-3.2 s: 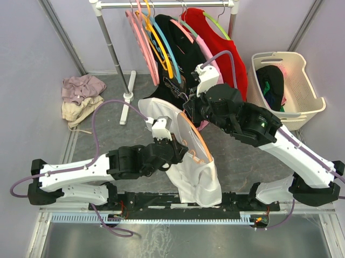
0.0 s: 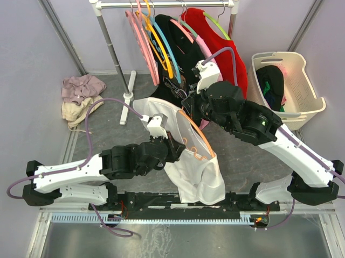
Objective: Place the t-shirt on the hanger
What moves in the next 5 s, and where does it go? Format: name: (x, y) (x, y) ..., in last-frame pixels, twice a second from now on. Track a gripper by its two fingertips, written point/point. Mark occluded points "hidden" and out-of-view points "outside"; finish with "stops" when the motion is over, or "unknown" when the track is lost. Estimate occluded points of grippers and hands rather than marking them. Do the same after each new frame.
white t-shirt: (186, 152) (186, 153) (186, 155) (185, 156) (185, 158) (185, 159) (185, 160) (185, 162) (184, 163) (187, 164) (192, 166)
orange hanger: (189, 133) (187, 134) (186, 136) (185, 137) (184, 138) (182, 139) (181, 140) (180, 141) (179, 142) (179, 144) (183, 145)
robot's left gripper: (184, 145)/(184, 145) (185, 152)/(185, 152) (189, 156)/(189, 156) (191, 159)/(191, 159) (193, 165)/(193, 165) (193, 167)/(193, 167) (194, 170)/(194, 170) (178, 159)/(178, 159) (166, 148)/(166, 148) (152, 146)/(152, 146) (151, 146)/(151, 146)
robot's right gripper: (185, 100)/(185, 100) (185, 99)/(185, 99) (184, 97)/(184, 97) (182, 96)/(182, 96) (181, 98)/(181, 98) (181, 98)/(181, 98) (181, 97)/(181, 97) (183, 104)/(183, 104) (174, 113)/(174, 113) (175, 120)/(175, 120) (178, 118)/(178, 118)

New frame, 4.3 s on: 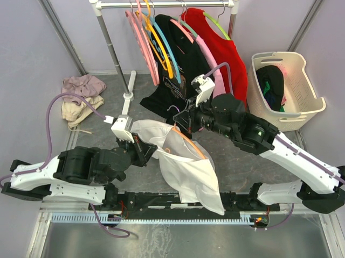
white t-shirt: (184, 164) (190, 165) (196, 166) (196, 167) (194, 167) (193, 167) (192, 168) (191, 168) (189, 168) stops
orange hanger: (178, 143) (181, 145) (185, 146) (185, 147) (184, 148) (183, 148) (182, 148) (182, 149) stops
robot's left gripper: (156, 146)/(156, 146) (150, 146)/(150, 146) (150, 147)/(155, 148) (148, 148)/(157, 151) (142, 158)/(150, 162) (139, 160)/(147, 164) (138, 162)/(147, 167) (146, 163)/(148, 164) (131, 151)/(131, 151) (118, 148)/(118, 148) (111, 143)/(111, 143)
robot's right gripper: (175, 117)/(175, 117) (178, 122)/(178, 122) (180, 122)/(180, 122) (187, 129)/(187, 129) (205, 129)/(205, 129) (211, 131)/(211, 131) (216, 132)/(216, 132) (214, 131)/(214, 131) (216, 128)/(216, 128) (217, 128)/(217, 128) (222, 130)/(222, 130)

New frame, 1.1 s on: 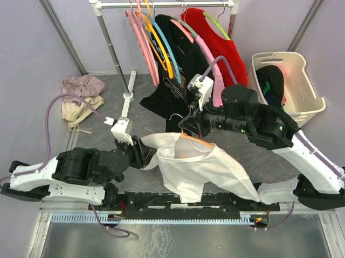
white t-shirt: (197, 167) (196, 167) (194, 167) (193, 167) (192, 168) (190, 168) (189, 168) (188, 169) (187, 169) stops
orange hanger: (185, 147) (185, 147) (184, 148) (183, 148) (182, 148) (182, 149) (181, 149) (180, 150) stops
robot's left gripper: (151, 148)/(156, 149) (146, 149)/(154, 152) (143, 159)/(150, 163) (138, 160)/(146, 164) (139, 163)/(149, 168) (147, 163)/(147, 163) (128, 150)/(128, 150) (117, 148)/(117, 148) (110, 142)/(112, 141) (114, 120)/(125, 121) (160, 121)/(173, 138)
robot's right gripper: (180, 124)/(180, 124) (189, 129)/(189, 129) (207, 129)/(207, 129) (212, 131)/(212, 131) (215, 132)/(215, 132) (215, 131)/(215, 131) (216, 128)/(216, 128) (217, 128)/(217, 128) (221, 130)/(221, 130) (208, 119)/(208, 119) (194, 134)/(194, 134)

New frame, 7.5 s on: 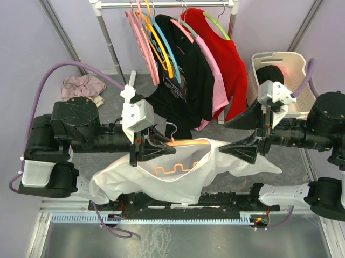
white t-shirt: (178, 171) (184, 171) (190, 170) (196, 170) (203, 170) (216, 162) (215, 145) (203, 124) (194, 108) (186, 96) (178, 89)
orange hanger: (174, 153) (180, 150) (187, 147) (194, 144) (201, 141) (218, 128) (217, 104) (202, 78) (193, 57) (185, 42) (175, 33)
robot's left gripper: (176, 148)/(176, 150) (177, 149)/(177, 151) (177, 149)/(177, 151) (164, 119)/(173, 134) (138, 101)/(153, 113) (139, 104)/(154, 115) (140, 108)/(154, 119) (134, 109)/(148, 120) stops
robot's right gripper: (218, 146)/(222, 125) (204, 160)/(203, 142) (204, 157)/(204, 155) (207, 152)/(207, 150) (224, 153)/(224, 151) (238, 142)/(240, 141) (236, 117)/(237, 116) (218, 94)/(220, 93) (207, 73)/(209, 73) (198, 59)/(199, 59) (186, 49)/(187, 49)

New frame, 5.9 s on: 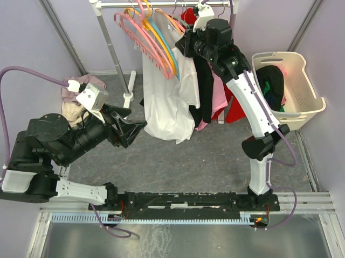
white t-shirt: (169, 82) (168, 84) (169, 84) (171, 83) (172, 83) (172, 83) (173, 83) (177, 82) stops
orange hanger: (168, 27) (167, 31) (168, 31) (171, 31) stops
robot's left gripper: (134, 111)/(148, 121) (136, 112)/(149, 123) (136, 113)/(150, 124) (136, 114)/(150, 125) (143, 121)/(157, 130) (148, 146)/(162, 151) (151, 155)/(164, 158) (152, 157)/(165, 160) (161, 158)/(175, 159) (160, 144)/(169, 142) (167, 123)/(169, 122)
robot's right gripper: (178, 43)/(180, 43) (177, 47)/(178, 47) (177, 51)/(185, 48) (202, 63)/(212, 59) (208, 92)/(216, 89) (203, 95)/(210, 92) (206, 98)/(206, 98) (228, 88)/(228, 88) (237, 82)/(237, 82) (233, 97)/(251, 96) (231, 130)/(247, 128)

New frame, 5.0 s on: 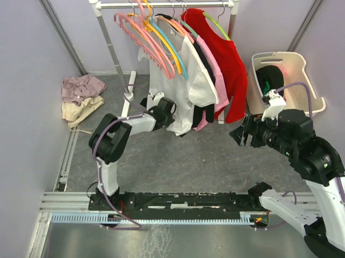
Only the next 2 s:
white t-shirt: (178, 80) (180, 72) (179, 73) (176, 77) (176, 77)
robot's left gripper: (167, 120)/(170, 119) (176, 99)/(178, 98) (160, 118)/(171, 115) (147, 124)/(162, 121) (134, 138)/(148, 137)
robot's right gripper: (231, 132)/(246, 130) (225, 151)/(239, 150) (224, 151)/(240, 150) (228, 154)/(246, 154) (236, 151)/(255, 151)

